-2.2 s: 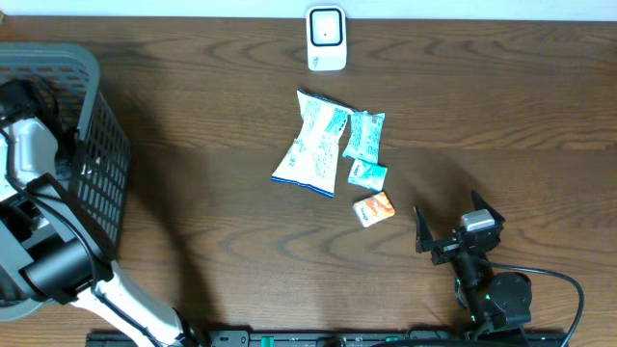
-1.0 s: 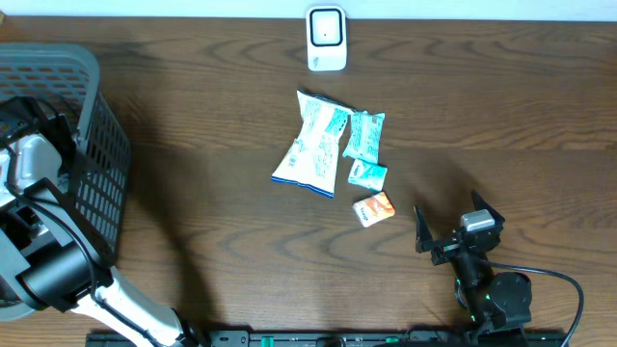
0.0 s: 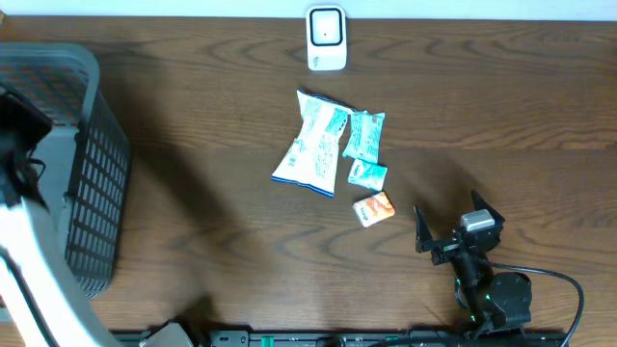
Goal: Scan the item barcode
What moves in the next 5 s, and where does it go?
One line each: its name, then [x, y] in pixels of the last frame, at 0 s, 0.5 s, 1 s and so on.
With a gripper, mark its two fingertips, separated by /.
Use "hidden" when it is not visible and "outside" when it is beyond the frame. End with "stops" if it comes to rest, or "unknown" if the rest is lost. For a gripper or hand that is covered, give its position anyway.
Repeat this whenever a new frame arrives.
small dark box with round label: hidden hidden [391, 112] [420, 161] stops
robot's left gripper: outside/[25, 104] [252, 80]/[275, 77] [387, 114]/[413, 120] [376, 117]/[405, 122] [232, 126]/[270, 123] [199, 185]/[214, 182] [145, 212]/[147, 212] [91, 214]/[93, 212] [112, 214]/[114, 213] [79, 222]/[80, 220] [96, 179]/[98, 178]

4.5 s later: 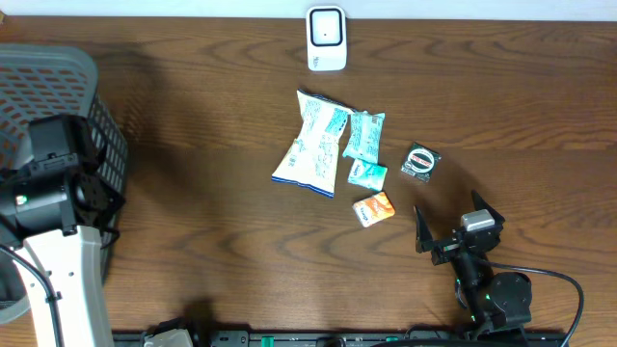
grey plastic basket: [54, 178] [49, 176] [44, 175] stops
robot's left gripper: [79, 222]/[80, 220] [96, 179]/[98, 178] [101, 148]/[103, 147] [99, 148]/[102, 146] [90, 196]/[139, 163] stops
robot's right gripper: [416, 207]/[468, 193] [416, 207]/[467, 193] [416, 207]/[468, 193] [416, 207]/[468, 193] [416, 207]/[468, 193] [398, 222]/[440, 190] [451, 256]/[514, 208] [381, 151]/[423, 109] [340, 170]/[347, 137] [297, 175]/[335, 158] [294, 177]/[332, 162]

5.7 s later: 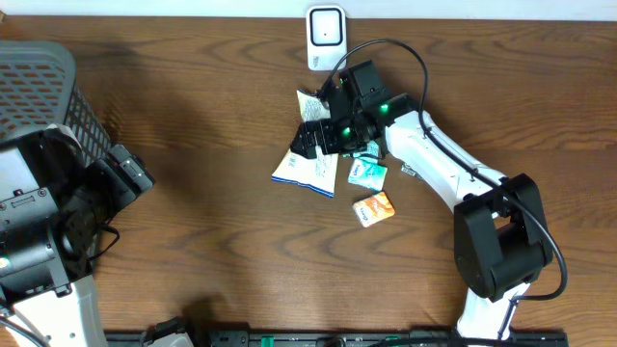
large snack bag: [314, 145] [314, 145] [314, 145] [314, 145] [314, 145] [314, 145] [313, 144] [312, 144] [304, 143] [294, 143] [295, 141]
small teal tissue pack: [367, 174] [367, 174] [387, 178] stops
robot's right gripper: [294, 150]/[329, 147] [309, 151]/[339, 150] [357, 154]/[379, 156] [342, 146]/[345, 146] [356, 118]/[356, 118] [353, 134]/[353, 134] [370, 132]/[374, 133] [307, 145]/[341, 144] [314, 140]/[314, 140] [320, 106]/[335, 106] [293, 111]/[329, 111]

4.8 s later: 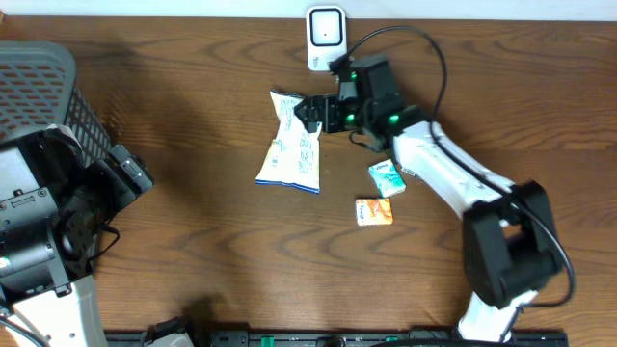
large snack bag: [294, 143] [299, 138] [306, 132] [319, 135] [337, 146] [342, 148] [342, 148] [337, 148] [348, 136] [352, 130] [346, 154]
robot's right gripper: [296, 110]/[331, 107] [290, 114]/[323, 114] [290, 117]/[290, 117] [334, 102]/[334, 102] [312, 135]/[332, 128] [348, 138]/[390, 135] [339, 146]/[374, 143] [335, 150]/[341, 150] [361, 120]/[361, 120] [352, 136]/[354, 135] [286, 159]/[303, 146]

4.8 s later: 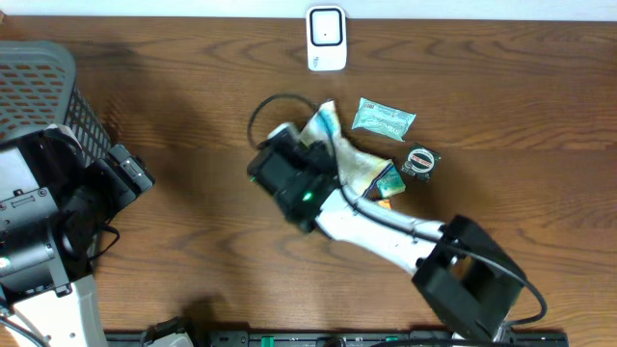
large snack bag: [345, 154] [348, 152] [349, 153] [349, 153] [348, 138] [334, 121] [319, 163] [319, 163] [317, 161] [305, 152] [303, 132]
robot's right gripper: [301, 159]/[317, 147] [309, 145]/[336, 128] [355, 134]/[390, 125] [345, 159]/[356, 156] [354, 136]/[354, 136] [348, 129]/[348, 129] [289, 172]/[306, 154] [320, 129]/[355, 115] [309, 161]/[336, 153] [307, 159]/[307, 159] [329, 54]/[329, 54]

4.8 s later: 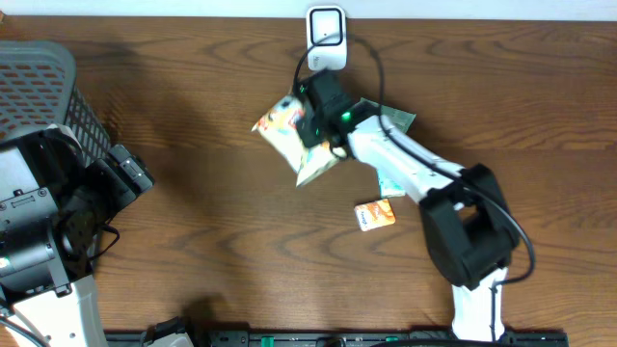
large snack bag: [300, 138] [308, 125] [312, 115] [301, 113] [317, 65] [330, 28] [335, 28] [413, 25] [536, 62] [605, 141] hidden
robot's right gripper: [311, 116]/[311, 116] [321, 59]/[334, 56] [302, 113]/[332, 103] [303, 116]/[303, 116] [330, 55]/[330, 55] [334, 13]/[334, 13] [342, 19]/[343, 19] [397, 7]/[398, 7] [584, 49]/[590, 52] [558, 84]/[601, 103] [432, 98]/[461, 112]

